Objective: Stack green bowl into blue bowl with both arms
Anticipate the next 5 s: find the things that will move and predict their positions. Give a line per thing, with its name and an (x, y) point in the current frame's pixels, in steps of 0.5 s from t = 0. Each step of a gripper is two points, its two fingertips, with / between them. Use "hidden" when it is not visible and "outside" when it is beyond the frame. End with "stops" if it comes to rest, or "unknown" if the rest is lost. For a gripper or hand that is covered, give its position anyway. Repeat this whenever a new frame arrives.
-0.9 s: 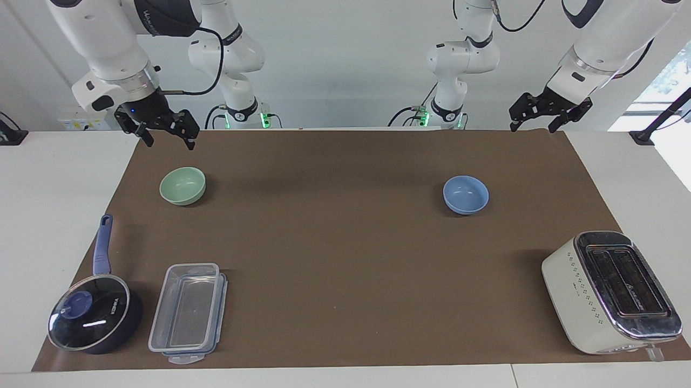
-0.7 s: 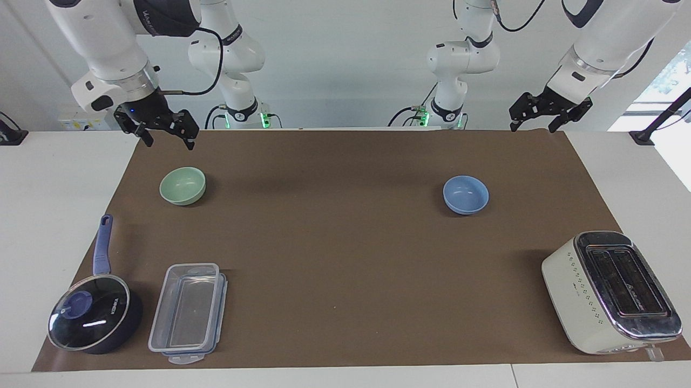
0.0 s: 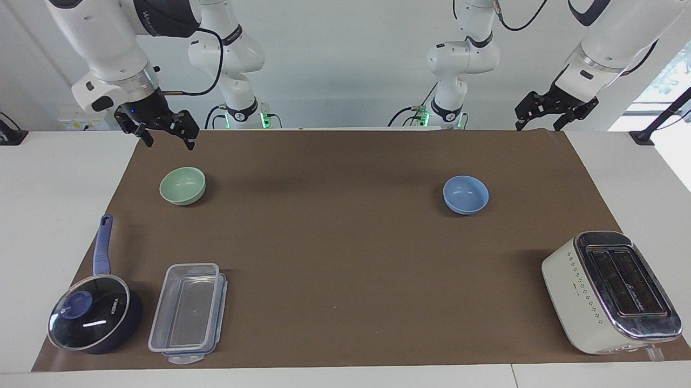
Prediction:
green bowl: (182, 186) (182, 186) (182, 186) (182, 186) (182, 186) (182, 186) (184, 185) (177, 182) (198, 174) (244, 170) (292, 168)
blue bowl: (465, 195) (465, 195) (465, 195) (465, 195) (465, 195) (463, 195) (465, 196) (379, 192) (338, 196) stops
robot's left gripper: (521, 128)/(557, 127) (519, 145)/(554, 144) (494, 178)/(524, 177) (473, 188)/(499, 188) (472, 193)/(492, 193) (480, 195)/(487, 195) (491, 195)/(492, 195) (398, 191)/(399, 191) (353, 192)/(355, 192) (351, 195)/(359, 194) (398, 180)/(427, 176)
robot's right gripper: (152, 144)/(190, 147) (136, 150)/(172, 152) (138, 162)/(171, 162) (139, 176)/(170, 176) (147, 185)/(176, 184) (157, 187)/(170, 186) (163, 185)/(164, 185) (150, 182)/(152, 182) (172, 173)/(173, 173) (215, 169)/(216, 169) (268, 170)/(269, 169)

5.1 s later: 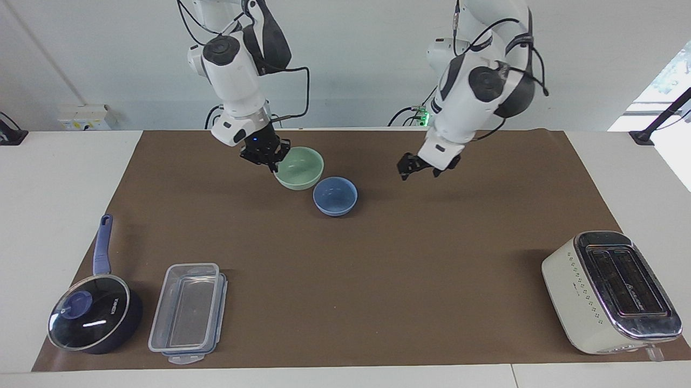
green bowl: (298, 168) (327, 180) (332, 185) (334, 188) stops
robot's left gripper: (413, 178)/(442, 175) (507, 162)/(538, 161) (514, 143)/(550, 142) (513, 139)/(549, 139) stops
robot's right gripper: (276, 171)/(277, 171) (303, 186)/(305, 186) (311, 190)/(312, 189) (310, 190)/(312, 190) (304, 191)/(318, 188) (264, 182)/(295, 177) (193, 177)/(226, 177) (157, 165)/(194, 168) (150, 153)/(188, 155) (148, 147)/(187, 150) (151, 147)/(190, 150)

